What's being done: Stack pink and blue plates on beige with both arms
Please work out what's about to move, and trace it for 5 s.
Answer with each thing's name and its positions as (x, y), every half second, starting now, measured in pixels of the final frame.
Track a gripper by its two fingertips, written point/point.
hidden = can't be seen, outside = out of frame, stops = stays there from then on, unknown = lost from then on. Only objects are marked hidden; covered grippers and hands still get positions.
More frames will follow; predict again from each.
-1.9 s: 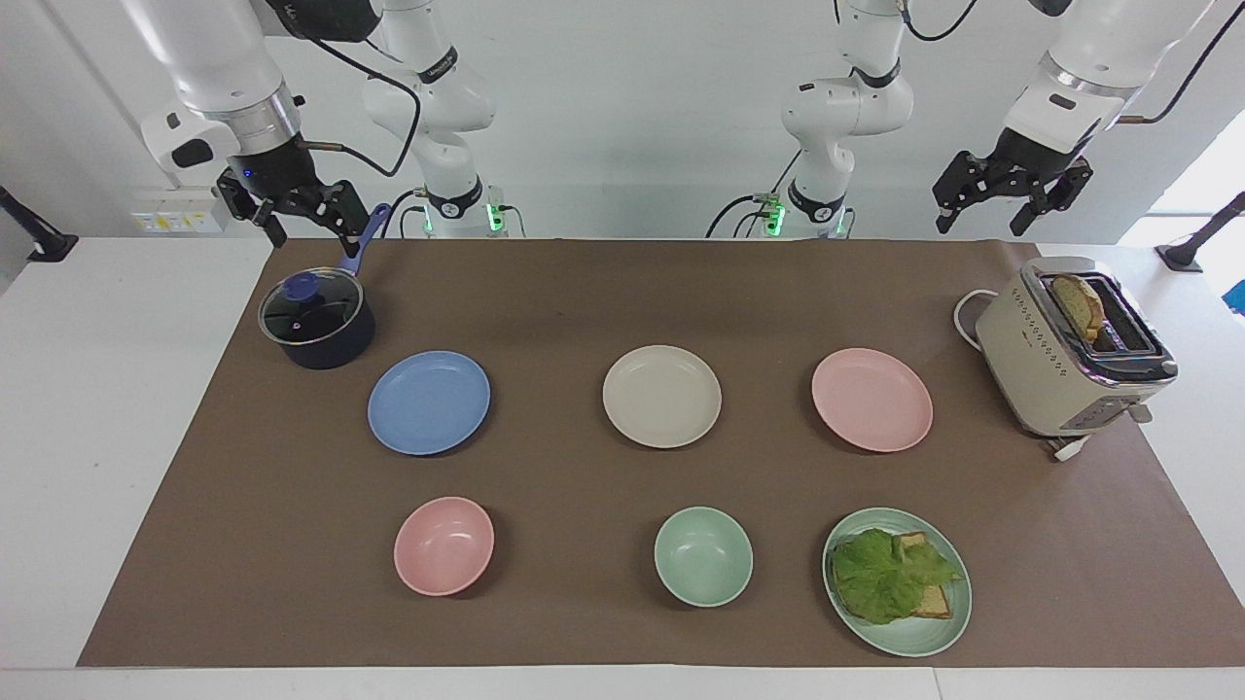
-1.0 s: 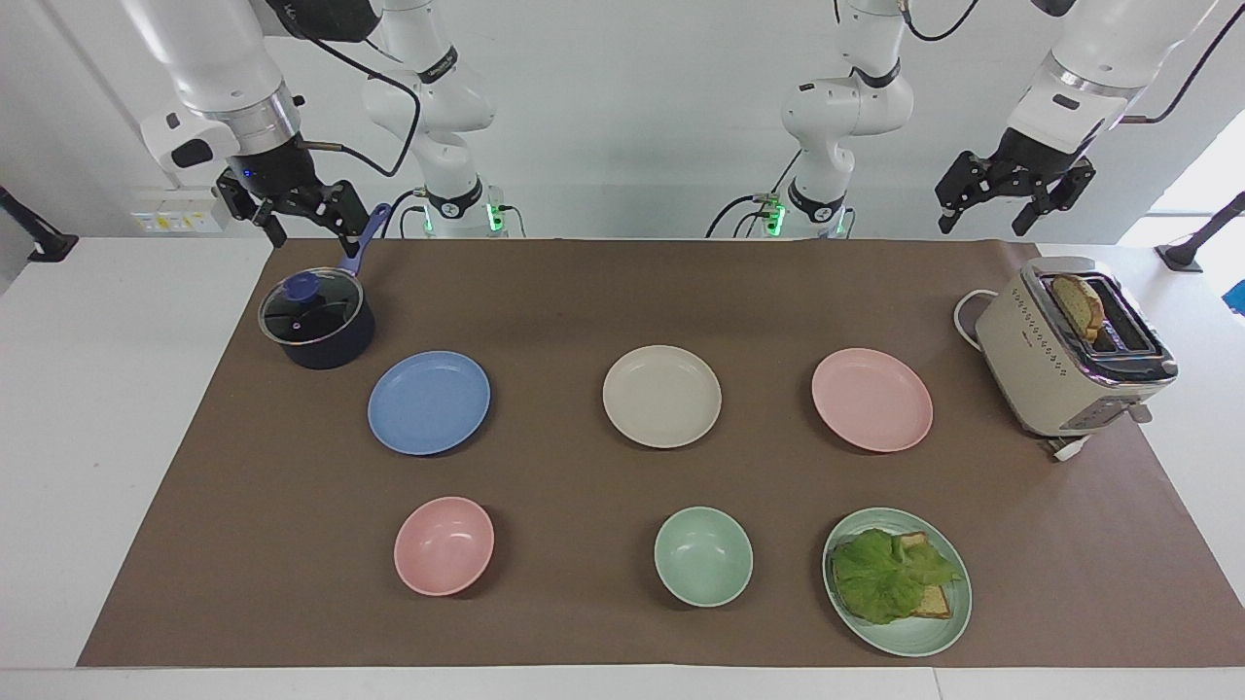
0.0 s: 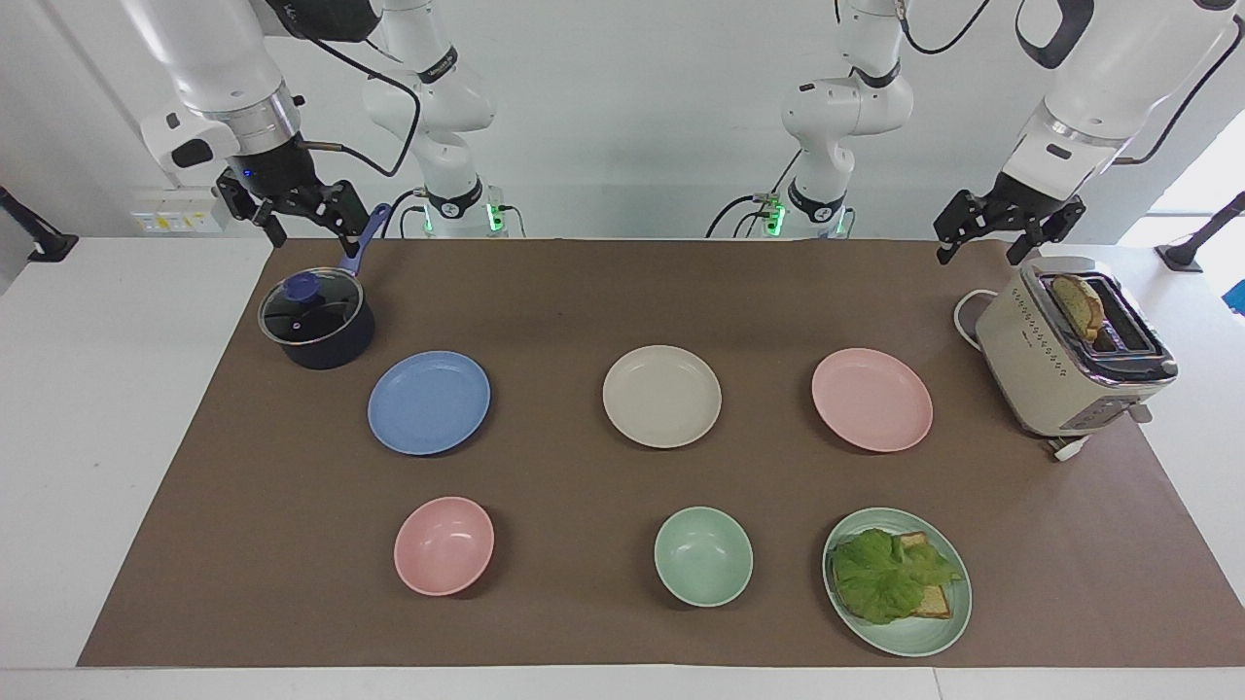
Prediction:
pink plate: (871, 399) (871, 399) (871, 399) (871, 399) (873, 401) (878, 411) (892, 404) (798, 388) (704, 387) (679, 385) (672, 386)
robot's left gripper: (945, 262)/(1010, 262) (962, 334)/(1018, 329) (928, 393)/(977, 387) (904, 402)/(951, 397) (914, 405)/(931, 403) (938, 406)/(941, 405) (951, 387)/(953, 387) (851, 366)/(853, 366) (737, 370)/(740, 370) (725, 370)/(727, 370) (725, 374)/(727, 374)

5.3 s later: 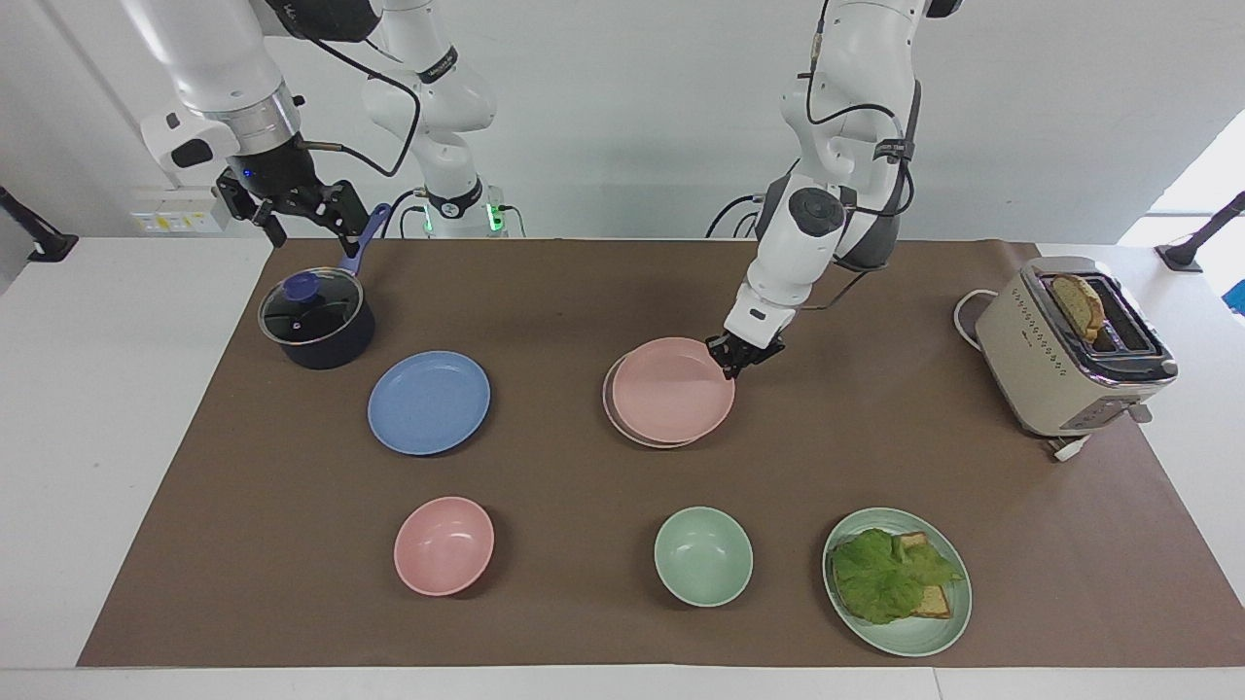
robot's left gripper: (726, 377)/(728, 377) (723, 383)/(726, 382) (714, 384)/(739, 382) (734, 378)/(783, 372) (813, 347)/(865, 342) (899, 310)/(959, 307) (938, 270)/(1002, 267) (944, 250)/(1009, 248) (941, 224)/(1007, 222) (954, 224)/(1019, 220) (955, 224)/(1020, 220)
robot's right gripper: (283, 241)/(351, 252) (283, 241)/(351, 252) (283, 241)/(351, 252) (283, 241)/(351, 252) (283, 241)/(351, 252) (283, 241)/(351, 252) (278, 251)/(346, 262) (298, 313)/(362, 323) (304, 370)/(362, 377) (323, 390)/(377, 396) (326, 405)/(378, 409)

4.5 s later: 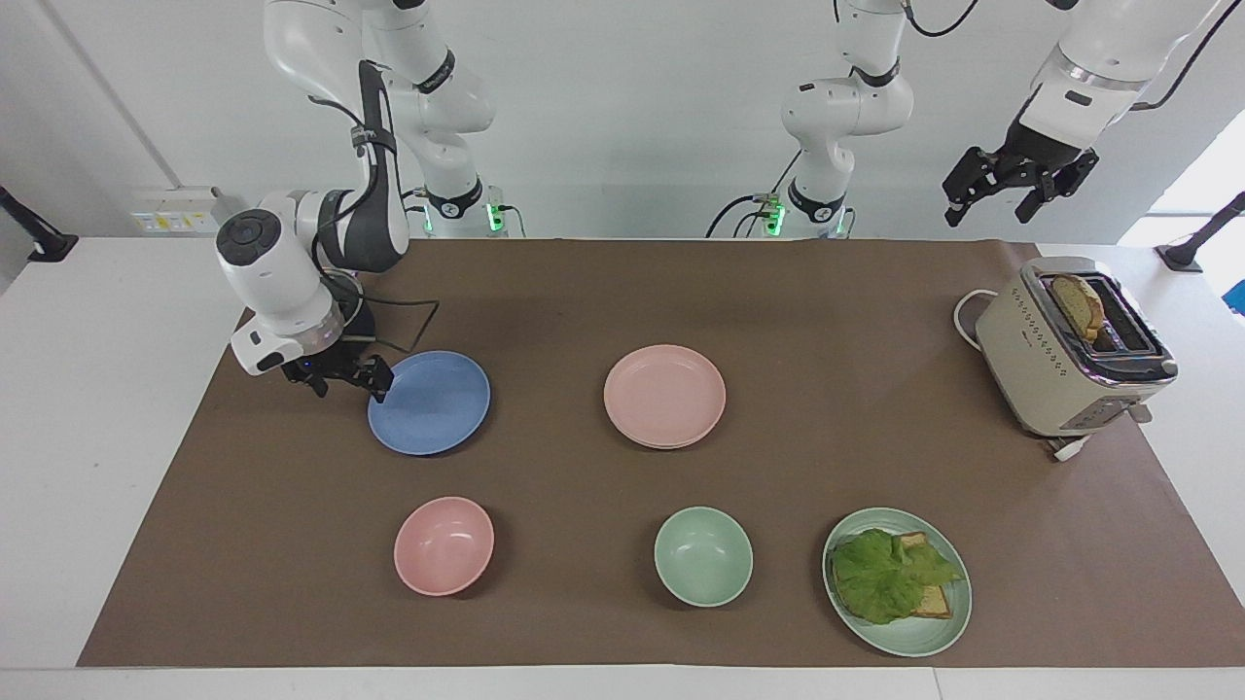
blue plate: (428, 402) (428, 402) (427, 402) (426, 403) (438, 397) (484, 376) (560, 356) (621, 355) (647, 368) (668, 379) (670, 380)
robot's right gripper: (323, 391)/(377, 396) (326, 405)/(378, 410) (343, 404)/(385, 407) (365, 405)/(376, 406) (371, 399)/(377, 399) (416, 368)/(419, 368) (494, 355)/(497, 354) (576, 369)/(579, 368) (602, 387)/(605, 387) (612, 385)/(615, 384) (609, 386)/(617, 383)

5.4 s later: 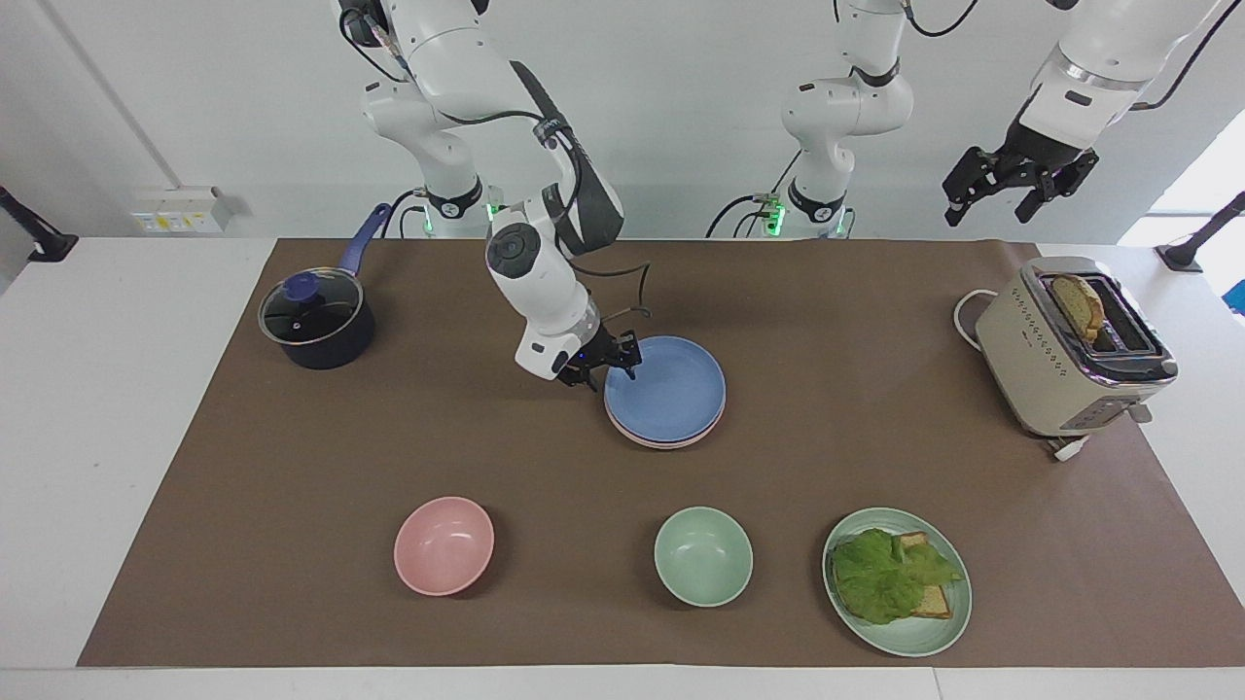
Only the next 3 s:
robot's right gripper: (593, 388)/(630, 376) (573, 386)/(624, 371) (461, 348)/(519, 339) (351, 271)/(415, 271) (312, 233)/(383, 238) stops

